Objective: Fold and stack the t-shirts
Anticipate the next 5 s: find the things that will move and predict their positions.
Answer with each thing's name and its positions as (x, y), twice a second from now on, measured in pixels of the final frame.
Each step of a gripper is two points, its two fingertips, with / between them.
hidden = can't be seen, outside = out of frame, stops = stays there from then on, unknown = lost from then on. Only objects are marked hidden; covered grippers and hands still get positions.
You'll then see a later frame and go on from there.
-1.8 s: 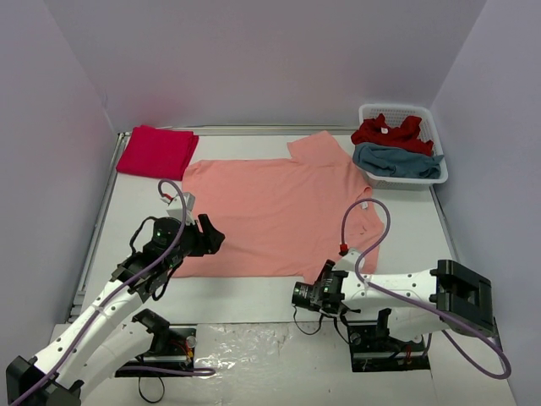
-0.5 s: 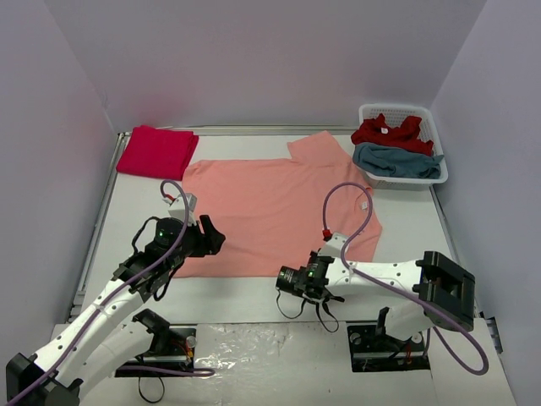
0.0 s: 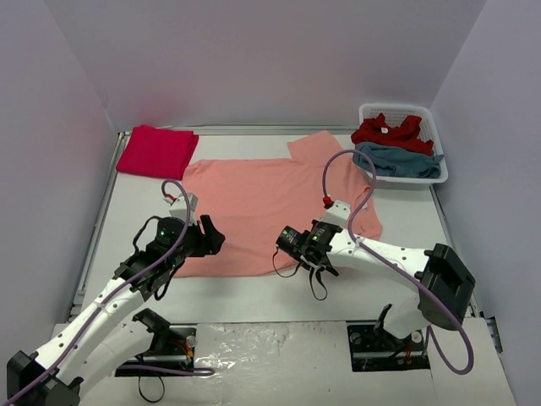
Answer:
robot's left gripper: (207, 236)/(221, 235) (206, 237)/(220, 236) (201, 239)/(216, 238) (198, 237)/(214, 236) (194, 253)/(210, 252) (195, 254)/(210, 253) (192, 252)/(208, 251) (186, 248)/(202, 246) stops
robot's right gripper: (327, 242)/(327, 242) (328, 229)/(328, 229) (315, 215)/(324, 217) (321, 225)/(331, 227) (324, 243)/(332, 245) (334, 261)/(343, 265) (323, 250)/(344, 257) (336, 221)/(366, 234) (354, 230)/(380, 239) (358, 220)/(385, 234) (317, 219)/(353, 226)

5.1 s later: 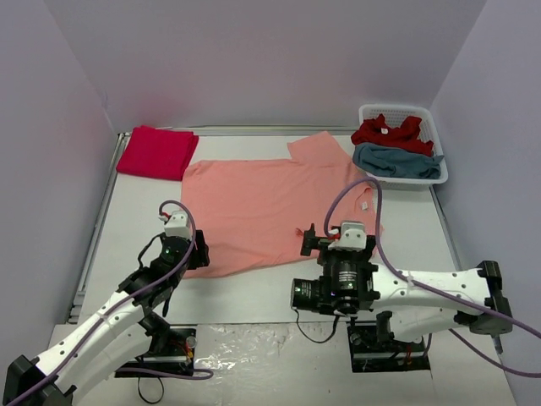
robot's left gripper: (188, 247)/(204, 245) (188, 247)/(204, 245) (188, 247)/(204, 245) (189, 247)/(204, 245) (189, 246)/(204, 245) (189, 246)/(204, 245) (189, 246)/(205, 245) (189, 245)/(204, 244) (187, 246)/(203, 244) (185, 247)/(201, 245) (177, 236)/(195, 230)
robot's right gripper: (315, 225)/(352, 228) (300, 259)/(337, 244) (279, 254)/(321, 238) (263, 226)/(304, 220) (272, 193)/(306, 189) (339, 196)/(370, 195) (352, 202)/(381, 202) (353, 227)/(381, 225) stops

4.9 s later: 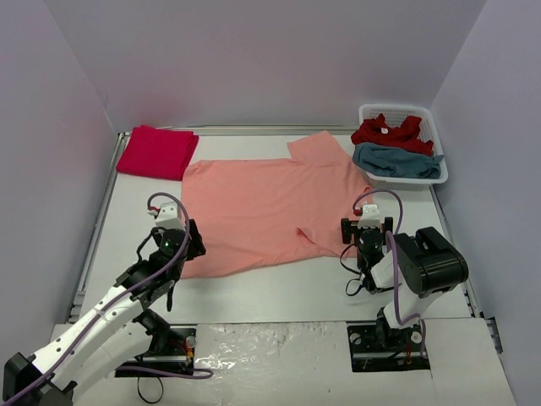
robot's left gripper: (180, 239)/(196, 235) (165, 231)/(195, 221) (168, 207)/(199, 200) (162, 199)/(194, 194) (165, 186)/(195, 186) (148, 180)/(180, 182) (144, 185)/(176, 191) (122, 189)/(155, 192) (122, 189)/(154, 193) (124, 189)/(156, 192) (132, 189)/(163, 195)
robot's right gripper: (353, 226)/(380, 225) (353, 226)/(380, 225) (353, 226)/(381, 225) (353, 226)/(380, 225) (352, 226)/(380, 225) (352, 226)/(380, 225) (352, 226)/(380, 225) (353, 226)/(380, 225) (353, 225)/(381, 224) (354, 181)/(385, 181) (337, 194)/(365, 181)

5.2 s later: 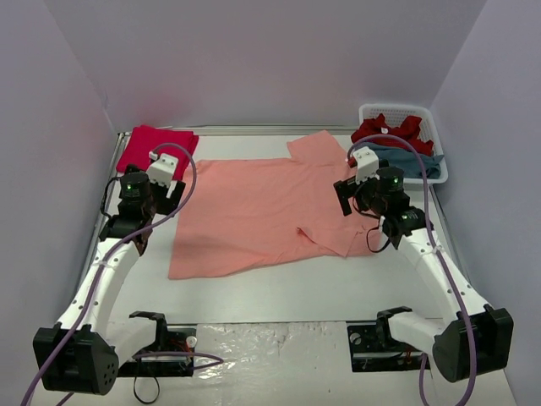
robot's left gripper: (137, 187)/(168, 197) (145, 185)/(173, 199) (149, 204)/(176, 219) (152, 214)/(178, 230) (152, 215)/(178, 229) (151, 216)/(177, 231) (151, 217)/(177, 232) (152, 218)/(178, 233) (152, 219)/(178, 234) (153, 219)/(179, 234) (160, 224)/(183, 243)
robot's right gripper: (341, 197)/(369, 183) (338, 211)/(363, 195) (326, 241)/(337, 224) (346, 256)/(353, 242) (347, 263)/(352, 250) (342, 262)/(346, 250) (340, 259)/(343, 252) (342, 257)/(345, 251) (342, 252)/(344, 248) (344, 248)/(344, 248) (344, 234)/(344, 234)

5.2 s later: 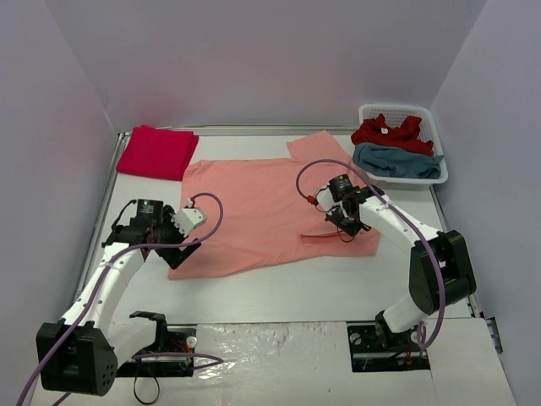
robot's left gripper: (166, 236)/(184, 257) (171, 252)/(181, 276) (169, 266)/(175, 290) (169, 261)/(175, 283) (170, 264)/(174, 281) (171, 269)/(173, 278) (172, 272)/(172, 274) (173, 263)/(173, 264) (173, 264)/(173, 264) (173, 262)/(173, 262) (173, 257)/(173, 258)
robot's right gripper: (353, 232)/(353, 232) (353, 229)/(353, 229) (354, 230)/(354, 230) (354, 230)/(354, 230) (354, 229)/(354, 229) (355, 229)/(355, 229) (356, 229)/(356, 229) (359, 222)/(359, 222) (364, 222)/(364, 222) (367, 221)/(367, 221) (370, 221)/(370, 221)

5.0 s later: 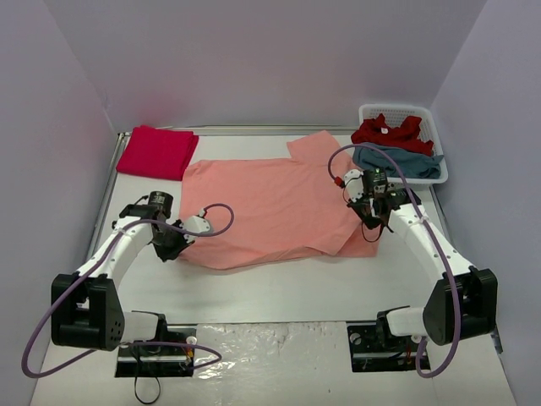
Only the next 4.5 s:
robot's left gripper: (174, 258)/(174, 258) (172, 248)/(172, 248) (172, 244)/(172, 244) (171, 246)/(171, 246) (170, 267)/(170, 267) (170, 269)/(170, 272) (175, 270)/(175, 273) (180, 279)/(180, 281) (182, 281)/(182, 284) (184, 278)/(184, 280)
robot's right gripper: (369, 221)/(369, 221) (378, 207)/(378, 207) (377, 194)/(377, 194) (375, 195)/(375, 195) (372, 201)/(372, 201) (371, 202)/(371, 202) (369, 206)/(369, 206) (368, 207)/(368, 207) stops

